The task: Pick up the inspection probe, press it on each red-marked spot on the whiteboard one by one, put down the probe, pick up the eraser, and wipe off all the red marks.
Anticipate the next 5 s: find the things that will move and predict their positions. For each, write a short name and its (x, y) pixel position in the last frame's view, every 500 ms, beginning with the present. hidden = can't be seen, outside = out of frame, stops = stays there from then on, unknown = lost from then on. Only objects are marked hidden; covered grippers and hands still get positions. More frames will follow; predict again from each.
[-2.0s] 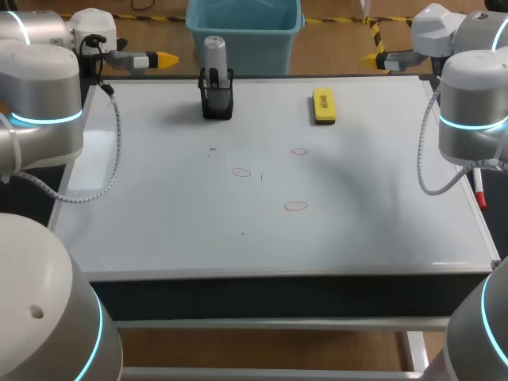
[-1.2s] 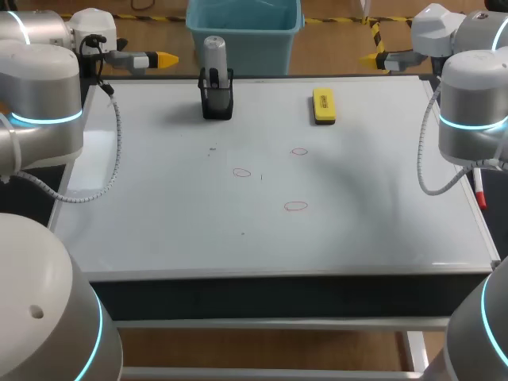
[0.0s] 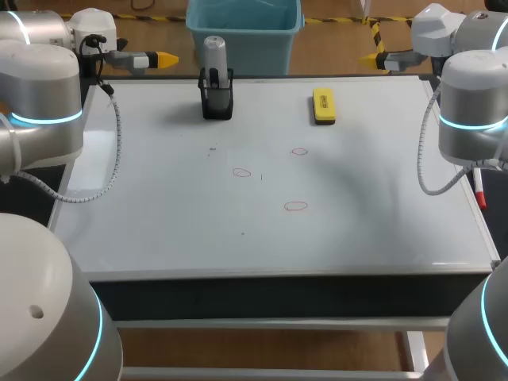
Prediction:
robot's left gripper: (149, 49) (149, 49) (155, 50) (185, 54) (204, 52) (220, 54) (227, 60) (228, 57) (226, 56) (226, 57) (225, 50)

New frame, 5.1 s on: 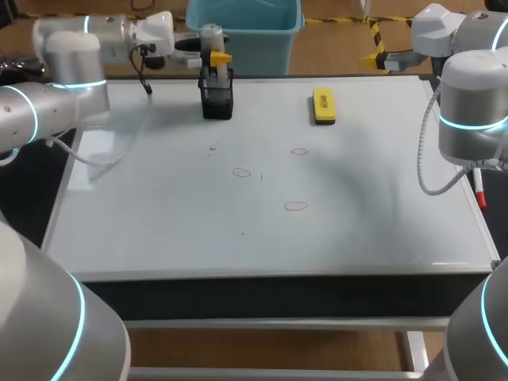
gray cylindrical inspection probe: (214, 64) (213, 45) (206, 34) (183, 41) (158, 54) (144, 67) (142, 71) stops
robot's left gripper: (224, 46) (223, 26) (218, 11) (193, 20) (165, 35) (151, 48) stops
robot's right gripper: (384, 42) (384, 42) (384, 42) (384, 42) (384, 42) (385, 42) (385, 42) (376, 44) (347, 49) (339, 57) (339, 56)

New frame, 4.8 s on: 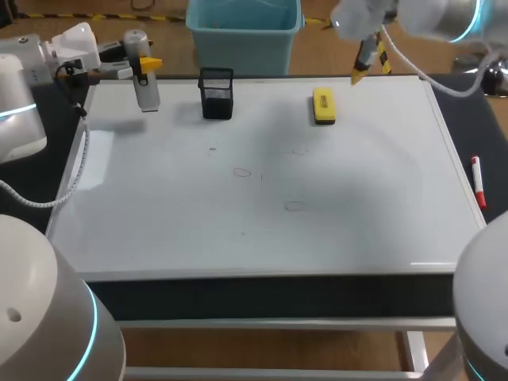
yellow whiteboard eraser: (324, 106) (324, 106) (324, 106) (324, 106) (324, 106) (324, 106) (326, 106) (329, 101) (355, 99) (386, 97) (402, 98)
robot's right gripper: (338, 56) (338, 59) (336, 76) (332, 90) (327, 98) (326, 106) (327, 107) (329, 104) (358, 94) (391, 96) (406, 100)

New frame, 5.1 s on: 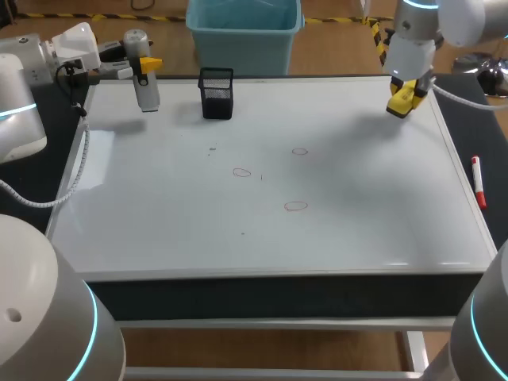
gray cylindrical inspection probe: (142, 71) (142, 71) (146, 75) (180, 96) (217, 115) (234, 130) (238, 135) (239, 137) (239, 137) (240, 137) (207, 115)
robot's left gripper: (150, 51) (150, 51) (156, 57) (190, 76) (231, 97) (246, 115) (251, 118) (251, 121) (252, 122) (252, 123) (223, 97)

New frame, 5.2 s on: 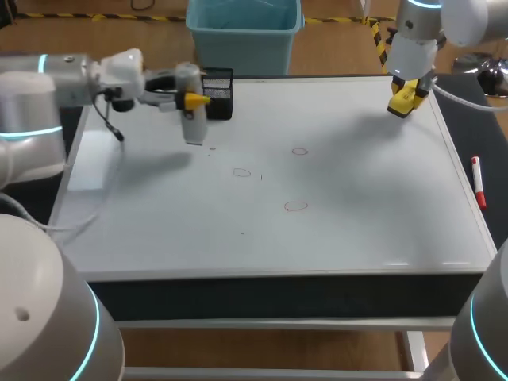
gray cylindrical inspection probe: (191, 104) (160, 93) (141, 87) stops
yellow whiteboard eraser: (406, 98) (406, 98) (392, 100) (360, 106) (327, 112) (290, 129) (253, 146) (235, 157) (231, 164) (232, 171) (236, 173)
robot's left gripper: (203, 86) (161, 72) (150, 68) stops
robot's right gripper: (408, 99) (408, 99) (408, 99) (392, 96) (330, 111) (289, 144) (247, 154) (238, 159) (234, 164) (234, 171) (237, 174)

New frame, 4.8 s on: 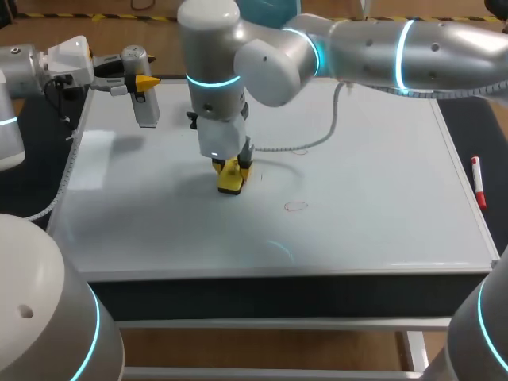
gray cylindrical inspection probe: (141, 87) (141, 87) (141, 87) (141, 87) (141, 87) (141, 87) (141, 87) (141, 87) (146, 88) (184, 99) (226, 116)
yellow whiteboard eraser: (232, 174) (242, 171) (259, 166) (296, 144) (341, 129) (372, 121) (399, 120) (406, 120) stops
robot's left gripper: (150, 68) (150, 68) (150, 68) (150, 68) (150, 68) (150, 68) (150, 68) (150, 68) (152, 69) (197, 83) (248, 102)
robot's right gripper: (235, 174) (245, 172) (261, 166) (299, 144) (347, 127) (379, 121) (402, 120) (408, 121) stops

